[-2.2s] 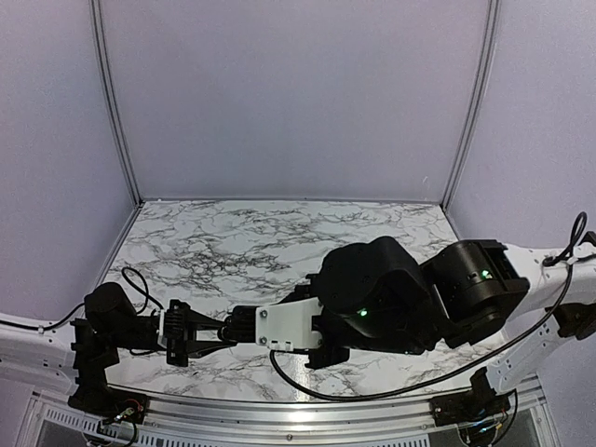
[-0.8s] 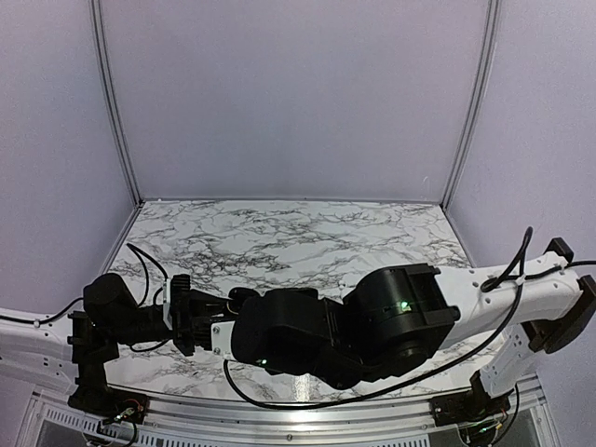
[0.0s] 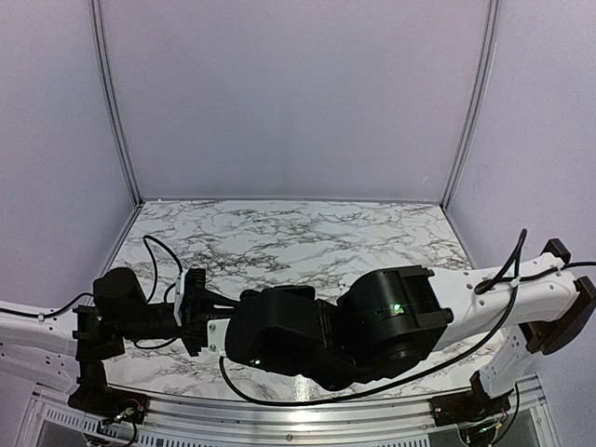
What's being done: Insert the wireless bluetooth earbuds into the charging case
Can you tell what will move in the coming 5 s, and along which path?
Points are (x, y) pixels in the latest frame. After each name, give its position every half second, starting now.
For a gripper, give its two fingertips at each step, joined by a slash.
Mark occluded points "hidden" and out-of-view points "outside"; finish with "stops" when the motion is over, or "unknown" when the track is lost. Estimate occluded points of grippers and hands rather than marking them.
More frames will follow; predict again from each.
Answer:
black charging case: (252, 305) (253, 308) (254, 310) hidden hidden hidden (257, 308) (254, 304) (253, 303) (252, 301) (250, 282)
robot's left gripper: (249, 308)/(250, 321) (252, 312)/(253, 325) (252, 313)/(253, 326) (257, 316)/(258, 328) (260, 324)/(260, 336) (261, 322)/(261, 334) (259, 311)/(259, 324) (251, 306)/(251, 320) (250, 305)/(250, 319) (251, 304)/(252, 317) (243, 275)/(247, 282)
robot's right gripper: (258, 314)/(258, 304) (256, 311)/(256, 301) (260, 314)/(260, 304) (261, 316)/(261, 306) (260, 327)/(259, 318) (258, 335)/(256, 318) (249, 335)/(248, 298) (278, 249)/(298, 211) (271, 274)/(288, 242) (261, 299)/(271, 263) (283, 286)/(297, 252)

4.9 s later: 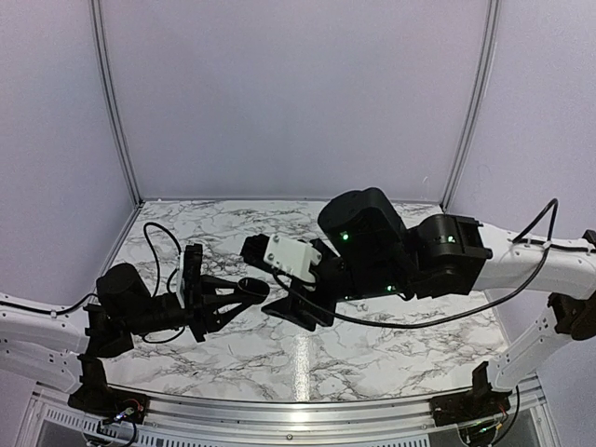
black charging case: (252, 290) (243, 262) (271, 275) (276, 283) stops
white charging case: (353, 297) (353, 297) (353, 297) (353, 297) (353, 297) (353, 297) (353, 296) (351, 289) (318, 273) (288, 269) hidden
robot's left gripper: (249, 288)/(252, 298) (237, 265)/(243, 266) (266, 279)/(272, 278) (272, 289)/(278, 287) (255, 286)/(273, 281) (238, 253)/(267, 252) (229, 246)/(255, 251) (212, 235)/(239, 240) (224, 247)/(244, 250) (254, 265)/(268, 268) (269, 271)/(280, 274)
robot's right gripper: (265, 308)/(275, 271) (310, 256)/(330, 230) (331, 259)/(352, 240) (331, 268)/(351, 250) (350, 267)/(370, 256) (347, 294)/(364, 280) (350, 302)/(362, 290) (348, 297)/(357, 289) (313, 282)/(320, 267) (287, 278)/(294, 258) (289, 278)/(295, 258)

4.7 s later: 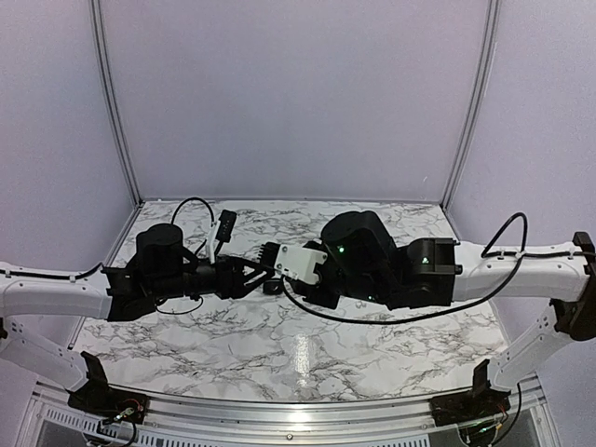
white charging case: (283, 270) hidden hidden hidden (267, 262) (254, 265) (253, 267) (257, 272) (257, 274) (259, 277) (261, 282)
robot's left gripper: (260, 270)/(273, 273) (273, 269)/(282, 272) (278, 269)/(285, 270) (282, 266)/(285, 266) (264, 264)/(267, 267) (247, 265)/(249, 272) (250, 267)/(252, 277) (254, 275)/(256, 285) (250, 268)/(253, 277) (254, 276)/(257, 284) (257, 282)/(259, 290)
robot's right gripper: (288, 278)/(295, 258) (287, 281)/(293, 260) (283, 277)/(290, 257) (281, 274)/(289, 254) (278, 281)/(290, 244) (268, 278)/(279, 245) (266, 272)/(277, 245) (271, 254)/(283, 232) (289, 235)/(300, 212) (284, 258)/(291, 234) (264, 279)/(269, 256)

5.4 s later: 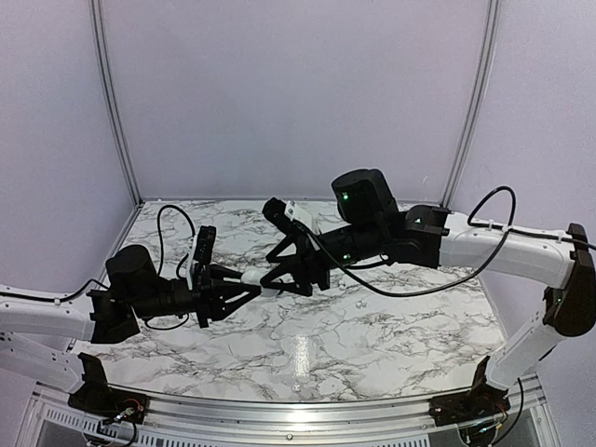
white charging case: (262, 282) (262, 282) (262, 281) (262, 280) (262, 279) (262, 279) (260, 291) (257, 307) (258, 311) stops
robot's left gripper: (257, 282)/(259, 290) (256, 282)/(258, 290) (257, 284)/(259, 292) (256, 281)/(259, 290) (256, 281)/(259, 289) (256, 281)/(259, 289) (257, 287)/(258, 297) (253, 306)/(250, 319) (253, 309)/(251, 323) stops
robot's right gripper: (263, 284)/(268, 261) (264, 283)/(270, 261) (270, 268)/(278, 248) (278, 250)/(285, 227) (346, 258)/(359, 250) (366, 284)/(376, 280) (360, 291)/(369, 287) (362, 303)/(370, 300) (362, 309)/(369, 306) (355, 285)/(362, 281) (362, 295)/(369, 291)

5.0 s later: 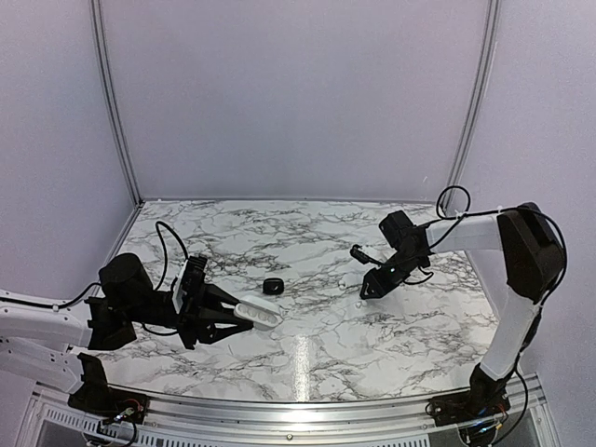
white charging case: (259, 313) (259, 313) (259, 309) (259, 304) (259, 299) (258, 292) (257, 285) stops
white earbud: (361, 305) (361, 305) (360, 299) (358, 292) (357, 286) (342, 303) (324, 337) (318, 346) stops
robot's left gripper: (254, 311)/(251, 324) (254, 311)/(251, 324) (254, 310)/(252, 323) (255, 310)/(253, 323) (255, 300)/(254, 312) (255, 291)/(256, 301) (252, 285)/(253, 295) stops
robot's right gripper: (362, 296)/(369, 292) (360, 300)/(366, 296) (358, 305)/(361, 302) (361, 313)/(364, 311) (356, 287)/(358, 285) (331, 314)/(333, 313) (320, 340)/(324, 339) (323, 342)/(329, 339) (326, 330)/(332, 325) (321, 339)/(326, 334) (321, 353)/(326, 347)

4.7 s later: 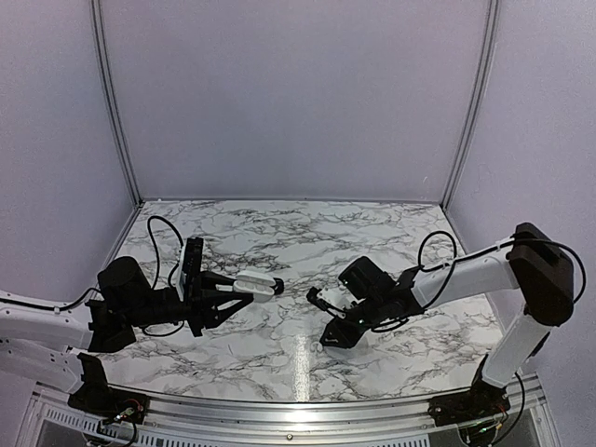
robot's right gripper: (322, 344)/(327, 338) (322, 354)/(326, 348) (329, 356)/(337, 347) (327, 347)/(335, 341) (320, 351)/(328, 345) (316, 351)/(318, 349) (319, 348)/(319, 348) (316, 349)/(321, 345) (309, 342)/(316, 337) (310, 346)/(317, 340) (310, 348)/(314, 345)

